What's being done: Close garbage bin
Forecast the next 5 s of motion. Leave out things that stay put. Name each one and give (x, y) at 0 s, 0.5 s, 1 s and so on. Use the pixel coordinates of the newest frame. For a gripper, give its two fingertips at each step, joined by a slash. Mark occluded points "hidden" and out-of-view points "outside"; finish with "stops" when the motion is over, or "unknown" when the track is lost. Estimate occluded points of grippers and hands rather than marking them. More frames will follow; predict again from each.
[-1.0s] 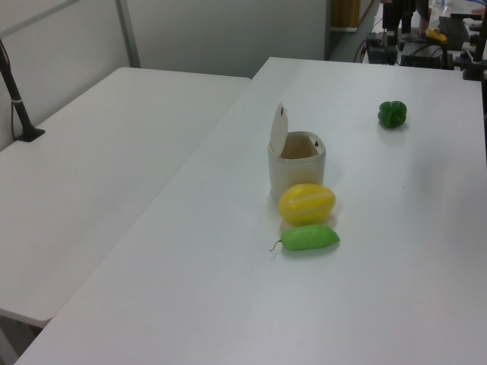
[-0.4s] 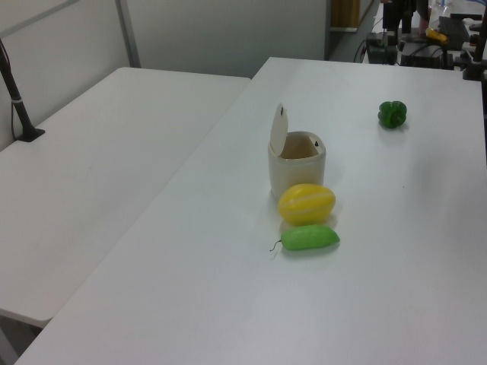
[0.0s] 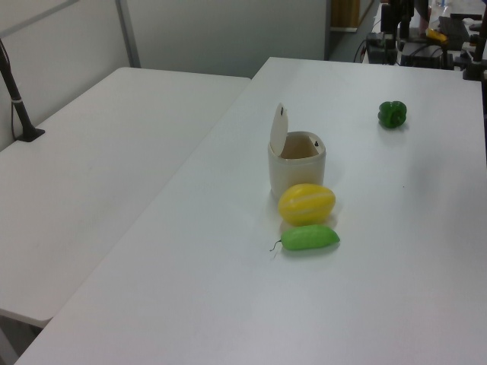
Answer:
gripper: (405, 38)/(392, 49) (390, 43)/(376, 53) (386, 44)/(373, 51) (389, 47)/(383, 51) (383, 55)/(381, 56) (366, 55)/(366, 56) (338, 60)/(338, 60) (309, 66)/(309, 66) (288, 80)/(287, 80) (274, 93)/(274, 93) (267, 110)/(267, 110)

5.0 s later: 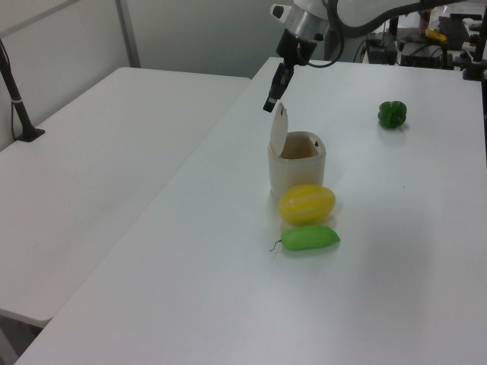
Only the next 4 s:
white garbage bin lid: (279, 130) (289, 133) (295, 139) (296, 144) stops
gripper: (267, 110)/(267, 110) (290, 120)/(290, 120) (300, 131)/(300, 131) (305, 142)/(305, 142) (305, 143)/(305, 143) (306, 131)/(306, 131) (348, 91)/(346, 94) (401, 37)/(386, 47) (408, 31)/(395, 41)

